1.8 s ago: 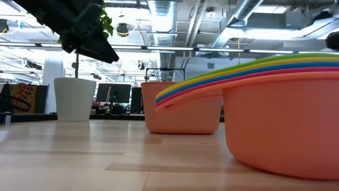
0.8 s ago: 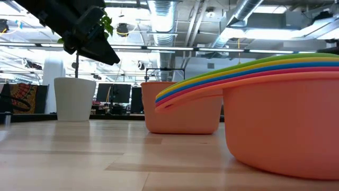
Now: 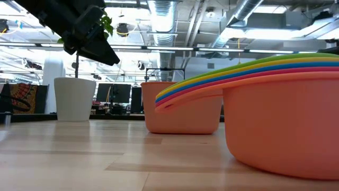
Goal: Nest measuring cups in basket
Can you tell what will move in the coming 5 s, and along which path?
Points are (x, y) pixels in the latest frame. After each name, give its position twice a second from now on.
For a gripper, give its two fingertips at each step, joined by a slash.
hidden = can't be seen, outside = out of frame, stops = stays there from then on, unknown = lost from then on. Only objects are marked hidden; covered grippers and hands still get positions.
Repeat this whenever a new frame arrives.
robot's left gripper: (117, 60)/(121, 60) (116, 61)/(120, 61) (116, 61)/(120, 61) (116, 60)/(120, 60) (118, 62)/(123, 62) (118, 62)/(123, 62) (118, 62)/(123, 62) (118, 62)/(123, 62) (120, 61)/(125, 60) (122, 63)/(127, 62) (123, 72)/(128, 72)
robot's right gripper: outside outside outside outside outside outside outside outside outside (327, 34)/(325, 36) (292, 34)/(291, 36)

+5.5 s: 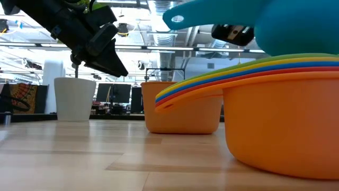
teal measuring cup: (278, 19) (271, 46) (267, 55) (263, 64) (260, 72) (260, 72) (261, 72) (265, 71) stops
robot's left gripper: (124, 72)/(129, 72) (123, 72)/(128, 72) (123, 72)/(128, 73) (125, 60)/(127, 56) (95, 45)/(91, 43) (104, 75)/(104, 75) (134, 68)/(134, 67) (169, 91)/(169, 91) (137, 47)/(137, 47) (149, 110)/(149, 110) (142, 98)/(142, 98)
robot's right gripper: (285, 43)/(282, 46) (278, 47)/(265, 58) (262, 57)/(256, 62) (236, 61)/(235, 62) (245, 44)/(245, 44) (246, 32)/(246, 32) (247, 32)/(247, 32) (247, 32)/(247, 32) (249, 33)/(249, 33) (240, 35)/(240, 36) (248, 47)/(248, 47)

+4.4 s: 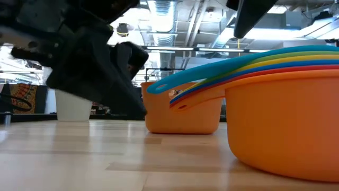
teal measuring cup: (266, 71) (266, 71) (270, 71) stops
robot's left gripper: (143, 115)/(143, 115) (128, 103)/(128, 103) (162, 98)/(162, 98) (174, 98)/(174, 98) (158, 94)/(158, 94) (163, 97)/(163, 97) (167, 98)/(167, 98) (164, 98)/(164, 98) (85, 93)/(85, 93) outside outside
robot's right gripper: (240, 33)/(239, 34) (249, 47)/(248, 48) (248, 47)/(248, 47) (255, 62)/(255, 62) (231, 59)/(231, 59) (232, 100)/(231, 100) (226, 97)/(226, 97) (224, 94)/(224, 94) (224, 90)/(222, 91) (219, 67)/(217, 68) (216, 70)/(215, 71)

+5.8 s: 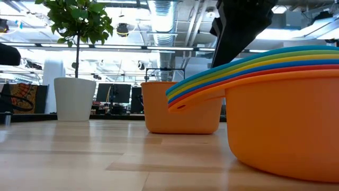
purple measuring cup: hidden hidden hidden (15, 93) (120, 23) (140, 20) (161, 18) (170, 17) (188, 14) (224, 8) (260, 1)
robot's left gripper: outside outside outside outside (114, 25)/(114, 25) (147, 16)/(147, 16) (157, 19)/(157, 19) (157, 19)/(157, 19) (165, 23)/(165, 23) (160, 15)/(160, 15) outside
robot's right gripper: (217, 69)/(215, 71) (217, 70)/(215, 71) (217, 69)/(216, 71) (222, 40)/(222, 41) (226, 4)/(227, 9) outside/(196, 2) outside/(184, 2) outside outside outside outside

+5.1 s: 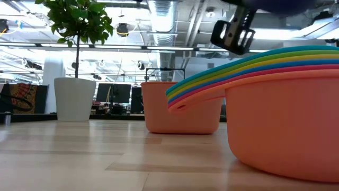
orange measuring cup: (288, 121) (288, 121) (289, 121) (289, 121) (289, 121) (289, 121) (289, 121) (289, 121) (289, 121) (286, 121) (270, 120)
red measuring cup: (286, 106) (286, 106) (287, 106) (287, 106) (287, 106) (287, 106) (287, 106) (287, 106) (287, 106) (283, 106) (265, 107)
blue measuring cup: (283, 97) (283, 97) (284, 97) (284, 97) (284, 97) (284, 97) (284, 97) (284, 97) (284, 97) (281, 97) (261, 98)
yellow measuring cup: (280, 87) (280, 87) (281, 86) (281, 87) (281, 87) (281, 87) (281, 87) (281, 87) (281, 87) (277, 87) (257, 89)
green measuring cup: (277, 79) (277, 79) (278, 77) (278, 79) (278, 79) (278, 79) (278, 79) (279, 79) (279, 79) (274, 79) (253, 81)
teal measuring cup: (273, 71) (273, 71) (274, 69) (273, 71) (273, 71) (274, 71) (275, 71) (275, 72) (275, 72) (270, 72) (248, 73)
purple measuring cup: (268, 0) (278, 22) (268, 38) (253, 63) (253, 63) (255, 64) (265, 65) (268, 66) (268, 66) (264, 66) (242, 68)
robot's left gripper: outside outside outside (146, 2)/(146, 2) (126, 36)/(126, 36) (119, 83)/(119, 83) (165, 105)/(165, 105) (157, 106)/(157, 106) (145, 50)/(145, 50) (153, 81)/(153, 81) (151, 79)/(151, 79)
robot's right gripper: outside outside outside/(225, 27) outside/(225, 23) (250, 8)/(248, 15) (283, 7)/(282, 9) outside outside outside outside outside

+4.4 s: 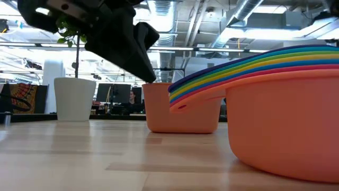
orange measuring cup: (289, 121) (273, 120) (267, 119) (244, 114) (239, 118) (239, 118) (238, 119) (233, 120) (231, 120) stops
red measuring cup: (287, 106) (269, 107) (262, 107) (238, 104) (233, 108) stops
blue measuring cup: (284, 97) (265, 97) (258, 98) (232, 96) (229, 100) (231, 100) (231, 100) (231, 100) (232, 101) stops
yellow measuring cup: (281, 87) (261, 88) (254, 89) (227, 89) (225, 92) (227, 92) (227, 92) (230, 92) (233, 92) (236, 92) (237, 92)
green measuring cup: (279, 79) (257, 80) (250, 81) (222, 82) (220, 85) (222, 85) (224, 85) (230, 85) (238, 84) stops
teal measuring cup: (275, 72) (253, 73) (245, 74) (216, 77) (215, 79) (217, 79) (220, 79) (232, 76) (246, 75) (240, 76) (238, 76)
purple measuring cup: (268, 66) (246, 68) (239, 69) (210, 72) (210, 73) (213, 73) (216, 71) (226, 68) (250, 66) stops
robot's left gripper: (155, 80)/(155, 80) (152, 79)/(152, 79) (153, 77)/(153, 77) (161, 81)/(161, 81) (157, 104)/(157, 104) (144, 98)/(144, 98) (149, 88)/(149, 88) (181, 84)/(181, 84) (208, 70)/(208, 70) (183, 80)/(183, 80) (158, 73)/(158, 73)
robot's right gripper: outside outside outside (304, 106)/(304, 107) (264, 84)/(264, 84) outside (308, 95)/(308, 96) (271, 109)/(272, 110) (247, 110)/(248, 110) (256, 69)/(257, 70) (301, 77)/(301, 88)

